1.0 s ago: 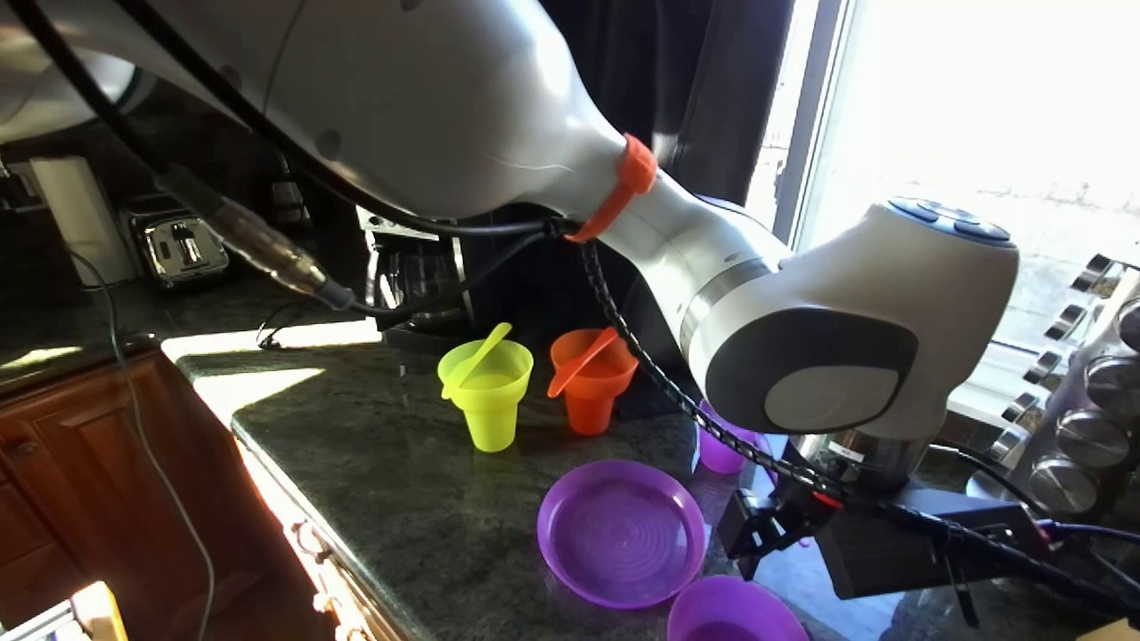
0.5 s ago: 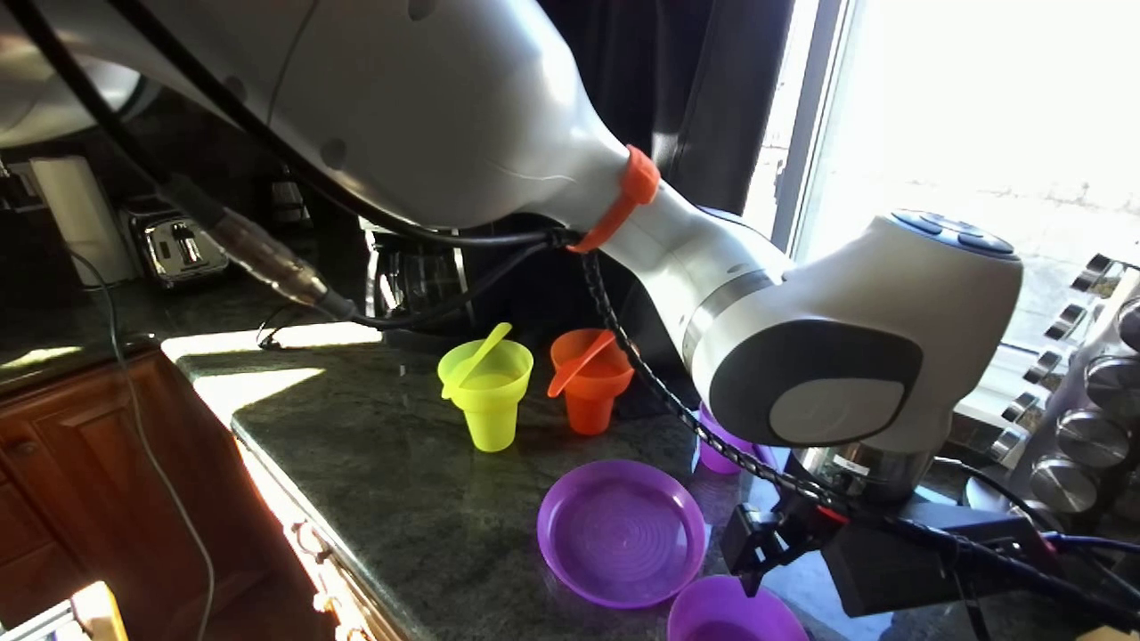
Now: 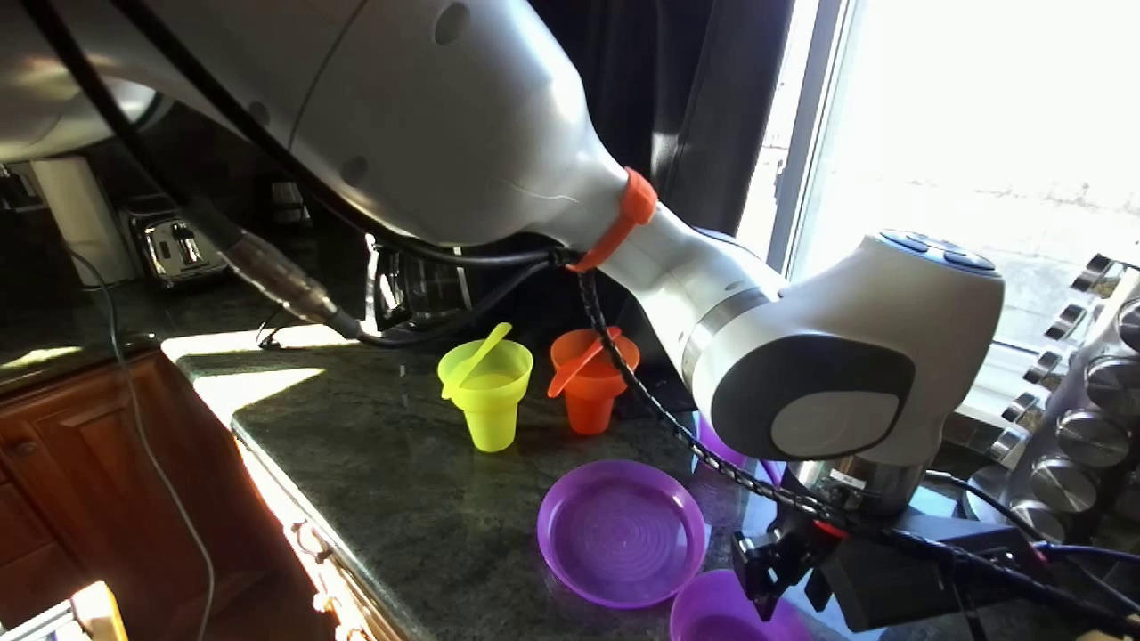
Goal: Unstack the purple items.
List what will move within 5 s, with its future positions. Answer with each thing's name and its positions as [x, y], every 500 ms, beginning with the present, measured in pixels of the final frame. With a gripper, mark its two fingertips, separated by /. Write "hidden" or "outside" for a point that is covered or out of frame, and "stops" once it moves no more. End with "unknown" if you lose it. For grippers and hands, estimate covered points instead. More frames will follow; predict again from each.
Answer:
purple bowl: [741, 630] [745, 612] [749, 595] [760, 586] [772, 576] stops
gripper: [813, 603]/[761, 613] [793, 610]/[787, 611] [807, 603]/[804, 603] [819, 606]/[815, 605] [836, 600]/[832, 598] [856, 606]/[817, 590] [896, 607]/[800, 566] [920, 564]/[813, 525] [883, 509]/[779, 468] [816, 468]/[720, 431] [785, 459]/[689, 419]

